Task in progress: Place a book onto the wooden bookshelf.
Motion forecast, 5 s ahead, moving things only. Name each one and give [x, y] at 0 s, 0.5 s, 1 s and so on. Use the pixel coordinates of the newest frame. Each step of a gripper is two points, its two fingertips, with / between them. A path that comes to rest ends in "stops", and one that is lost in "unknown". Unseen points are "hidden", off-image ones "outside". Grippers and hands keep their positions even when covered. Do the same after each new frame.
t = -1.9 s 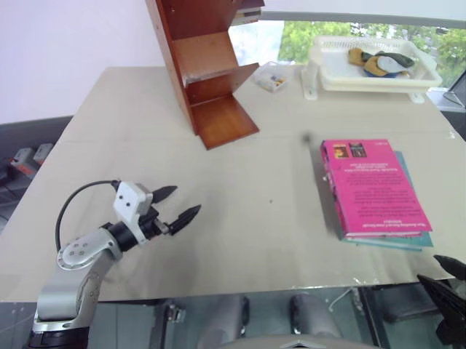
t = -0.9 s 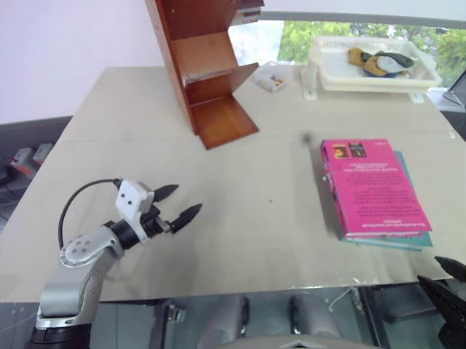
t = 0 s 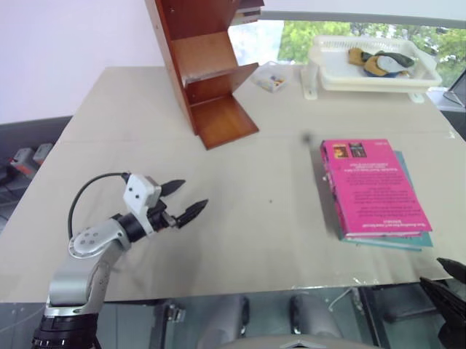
pink book: [370, 186] [370, 186] [370, 186] [370, 186] [361, 183] [331, 175] [312, 173] [316, 174] stops
teal book: [376, 198] [376, 198] [376, 198] [376, 198] [366, 194] [339, 185] [322, 181] [329, 180] stops
left gripper: [186, 180]/[208, 200] [205, 174]/[226, 196] [227, 163]/[235, 194] [224, 162]/[227, 200] [223, 163]/[226, 203] [222, 164]/[226, 202] [223, 167]/[229, 201] [236, 167]/[246, 186] [270, 186]/[270, 192] [300, 191]/[293, 198] [303, 178]/[299, 193]
right gripper: [420, 277]/[437, 258] [423, 273]/[441, 254] [446, 218]/[462, 207] [434, 200]/[444, 193] [405, 193]/[412, 191] [371, 182]/[377, 180] [358, 176]/[367, 172] [390, 180]/[419, 169] [395, 194]/[425, 173] [412, 233]/[440, 209] [419, 244]/[448, 221]

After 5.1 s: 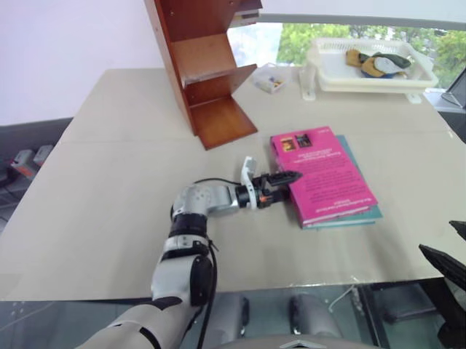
pink book: [320, 174] [324, 172] [320, 170] [339, 97] [371, 51] [357, 53] [314, 42] [299, 34] [282, 43] [281, 48] [258, 51]
left gripper: [302, 174]/[300, 191] [299, 175]/[300, 184] [296, 173]/[297, 181] [310, 123]/[309, 129] [339, 66]/[343, 75] [336, 48]/[337, 58] [309, 36]/[309, 48] [299, 29]/[297, 41] [280, 38]/[280, 50] [278, 43]/[279, 55] [259, 45]/[259, 57]
right gripper: [419, 245]/[449, 222] [419, 244]/[449, 220] [419, 242]/[448, 217] [413, 234]/[441, 210] [416, 228]/[444, 203] outside outside outside outside outside outside

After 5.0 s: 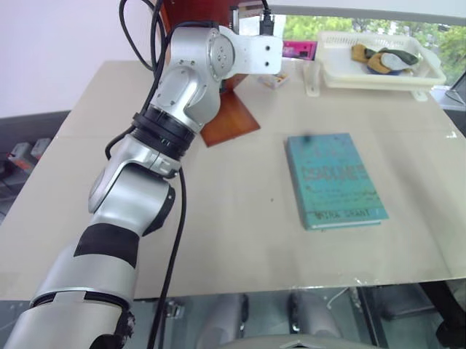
pink book: [258, 51] [262, 23] [240, 33] [233, 44] [230, 44] [229, 49] [233, 53] [237, 56] stops
left gripper: [259, 45]/[259, 57] [263, 17]/[264, 28] [243, 26]/[245, 38] [238, 36]/[239, 48] [234, 36]/[237, 48] [232, 39]/[235, 53] [230, 37]/[236, 58] [229, 36]/[236, 62] [229, 33]/[238, 65] stops

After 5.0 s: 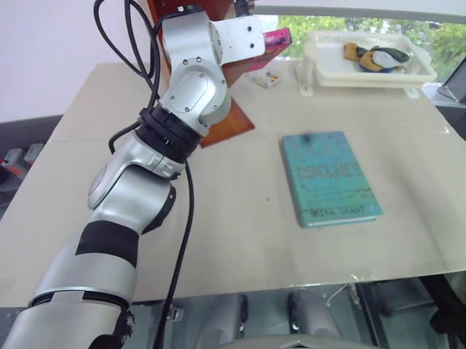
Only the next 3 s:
left gripper: [228, 31]/[236, 63] [243, 31]/[249, 65] [259, 31]/[263, 67] [268, 50]/[276, 86] [249, 104]/[266, 129] [231, 158]/[256, 173] [224, 181]/[253, 191]

